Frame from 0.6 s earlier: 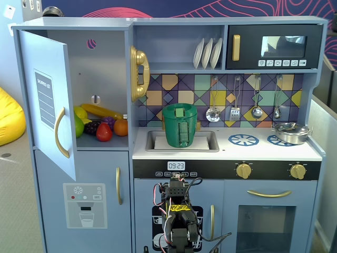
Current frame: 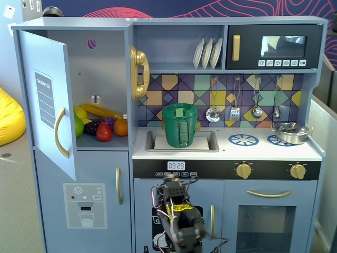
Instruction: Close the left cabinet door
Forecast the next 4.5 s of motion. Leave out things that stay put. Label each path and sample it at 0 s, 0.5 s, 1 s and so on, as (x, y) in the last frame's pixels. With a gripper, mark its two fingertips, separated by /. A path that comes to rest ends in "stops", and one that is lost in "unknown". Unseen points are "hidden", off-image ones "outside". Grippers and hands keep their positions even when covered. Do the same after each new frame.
blue cabinet door with gold handle: (50, 101) (50, 101) (51, 101) (54, 100) (68, 94) (76, 90) stops
black robot gripper: (167, 190)/(168, 186) (119, 190)/(120, 184) (71, 190)/(72, 183) (36, 187)/(38, 179) (72, 163)/(73, 157) (90, 155)/(93, 149) (124, 169)/(127, 163) (172, 185)/(172, 180) (177, 188)/(177, 184) (177, 188)/(177, 184)

